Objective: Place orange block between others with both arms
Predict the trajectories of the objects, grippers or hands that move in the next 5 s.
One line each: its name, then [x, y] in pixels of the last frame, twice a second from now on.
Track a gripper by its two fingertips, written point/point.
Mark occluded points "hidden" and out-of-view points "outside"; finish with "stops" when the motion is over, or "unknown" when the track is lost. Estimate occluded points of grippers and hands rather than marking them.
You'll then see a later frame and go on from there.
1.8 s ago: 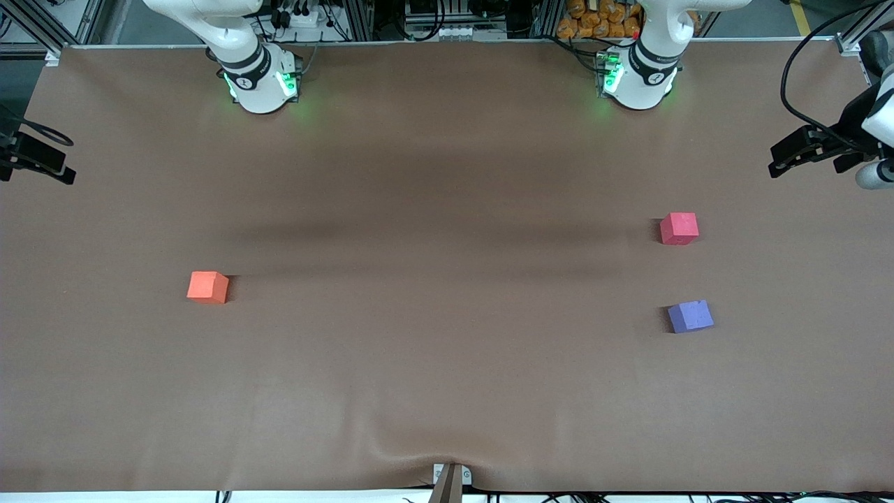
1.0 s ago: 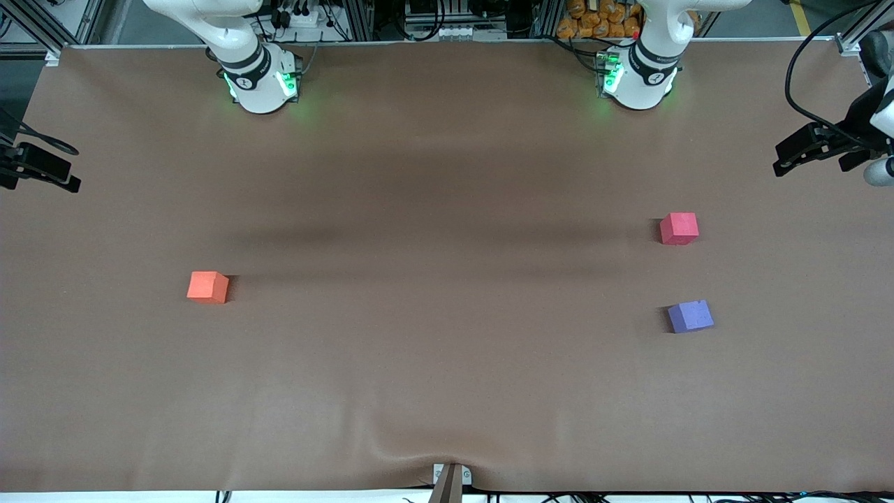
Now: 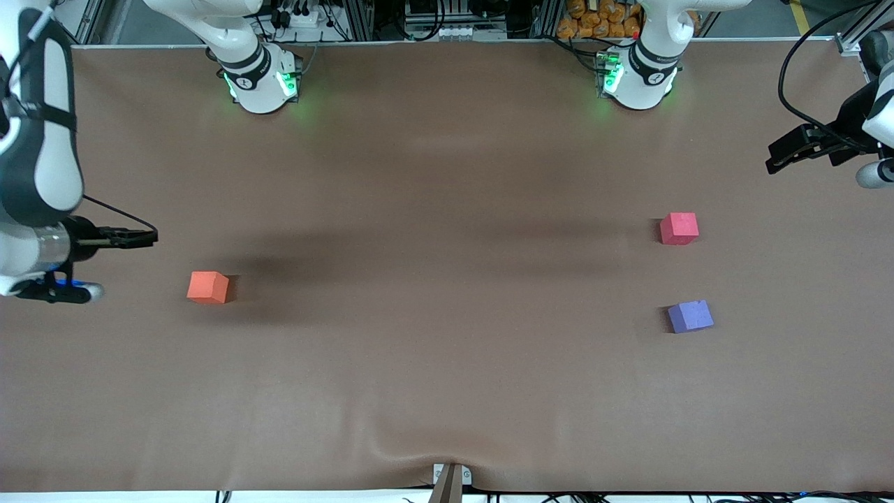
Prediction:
orange block: [208, 286] [208, 286] [208, 286] [208, 286] [208, 286] [208, 286] [208, 286] [210, 288] [218, 289] [226, 290] [250, 286]
robot's right gripper: [110, 231]/[154, 235] [143, 258]/[184, 260] [170, 281]/[209, 281] [188, 287]/[224, 285] [184, 287]/[221, 284] [185, 286]/[222, 283] [186, 287]/[222, 284] [191, 287]/[220, 285] [197, 287]/[218, 285] [205, 288]/[223, 288] [233, 288]/[253, 290]

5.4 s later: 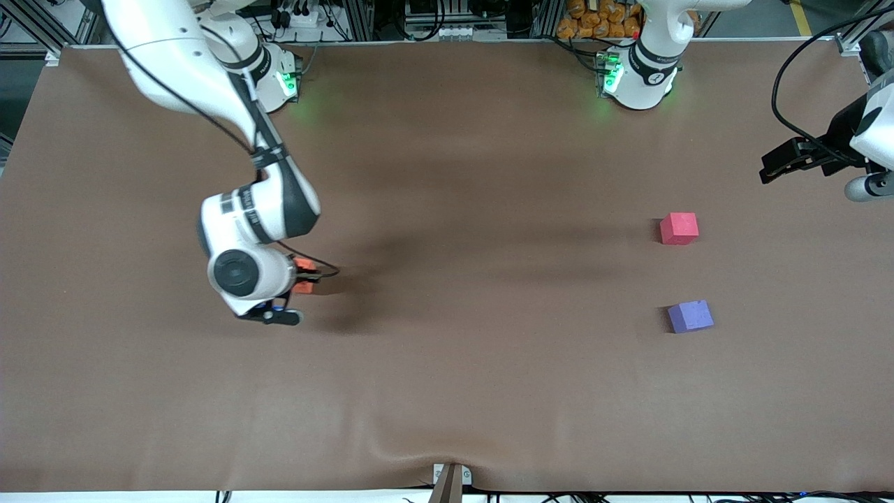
orange block: [299, 275] [359, 256] [402, 245] [426, 242] [449, 239] stops
robot's left gripper: [763, 179]/[819, 171] [762, 180]/[818, 172] [758, 182]/[813, 175] [758, 184]/[813, 176] [756, 185]/[812, 178] [719, 202]/[774, 199] [623, 231]/[673, 227] [560, 245]/[605, 245] [482, 247]/[523, 246] [458, 251]/[498, 251] [439, 236]/[476, 238]
robot's right gripper: [286, 271]/[305, 274] [344, 245]/[364, 248] [411, 208]/[431, 208] [439, 219]/[458, 220] [443, 231]/[461, 233] [436, 232]/[468, 234] [426, 225]/[463, 228] [362, 236]/[403, 233] [304, 236]/[345, 226] [250, 234]/[289, 219] [188, 224]/[234, 210]

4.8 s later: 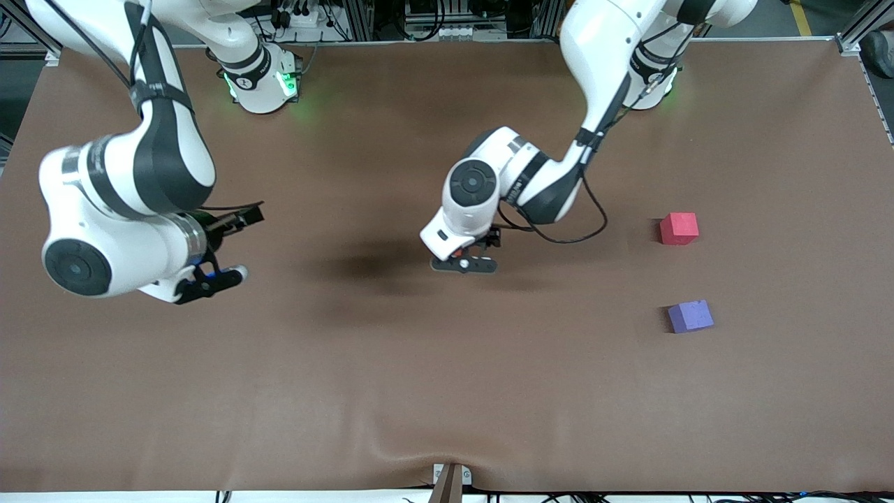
orange block: [453, 239] [453, 239] [453, 239] [453, 239] [454, 240] [459, 242] hidden [665, 281] [694, 283] [688, 277] [692, 272]
robot's left gripper: [443, 242]/[482, 244] [441, 236]/[477, 238] [438, 236]/[474, 237] [434, 234]/[469, 235] [437, 241]/[464, 241] [444, 241]/[464, 241] [504, 264]/[528, 258] [628, 286]/[652, 277] [681, 292]/[703, 284] [675, 282]/[697, 276] [683, 274]/[705, 272]
robot's right gripper: [215, 230]/[256, 214] [144, 227]/[192, 217] [101, 229]/[149, 222] [106, 216]/[153, 209] [96, 215]/[145, 208] [68, 191]/[122, 182] [58, 191]/[115, 182] [65, 187]/[133, 175] [35, 186]/[103, 183] [10, 184]/[73, 185] [14, 177]/[76, 180]

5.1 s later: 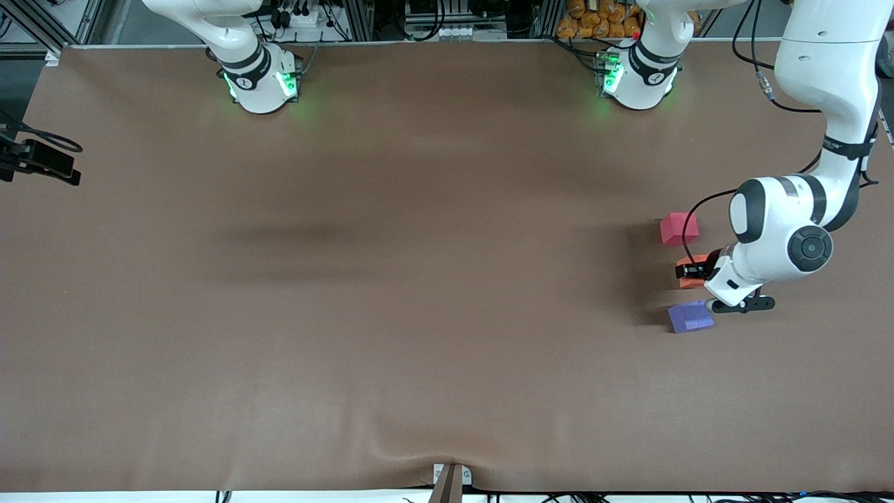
robot's left gripper: [682, 274]/[703, 272] [680, 276]/[701, 276] [670, 277]/[691, 278] [678, 275]/[699, 276] [671, 276]/[692, 276] [671, 276]/[691, 276] [670, 276]/[691, 276] [670, 277]/[691, 277] [668, 276]/[693, 277] [665, 276]/[699, 277] [685, 280]/[723, 282]
robot's right gripper: [14, 176]/[76, 179] [15, 170]/[75, 175] [22, 153]/[81, 157] [36, 153]/[91, 162] [33, 156]/[89, 162] [31, 167]/[88, 169] [30, 167]/[88, 168] [29, 167]/[87, 169] [27, 171]/[86, 173] stops

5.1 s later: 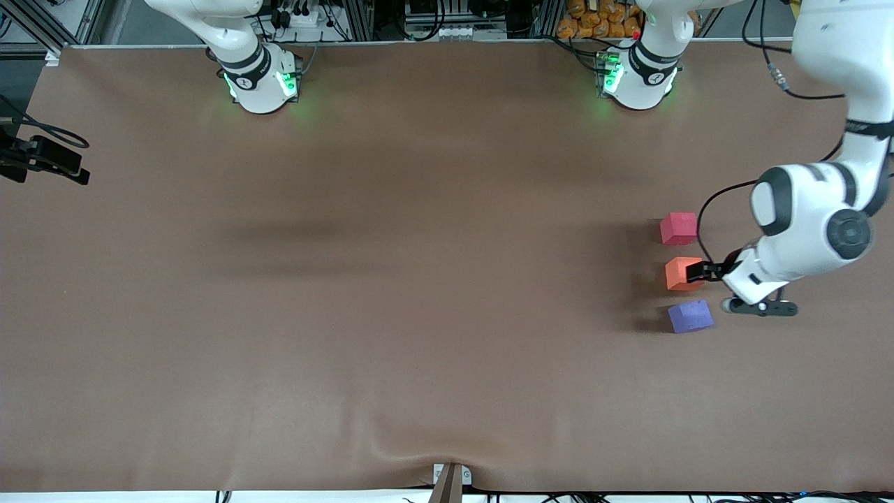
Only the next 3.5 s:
robot's left gripper: [690, 279]/[728, 282] [735, 269]/[781, 272] [777, 263]/[829, 265] [790, 229]/[845, 229] [787, 210]/[843, 210] [784, 202]/[841, 203] [769, 183]/[827, 184] [772, 180]/[829, 179]
robot's right gripper: [27, 177]/[85, 179] [24, 182]/[83, 184] [26, 187]/[85, 188] [28, 188]/[86, 189] [28, 189]/[86, 190] [28, 189]/[87, 191] [31, 195]/[90, 196] [35, 196]/[93, 197]

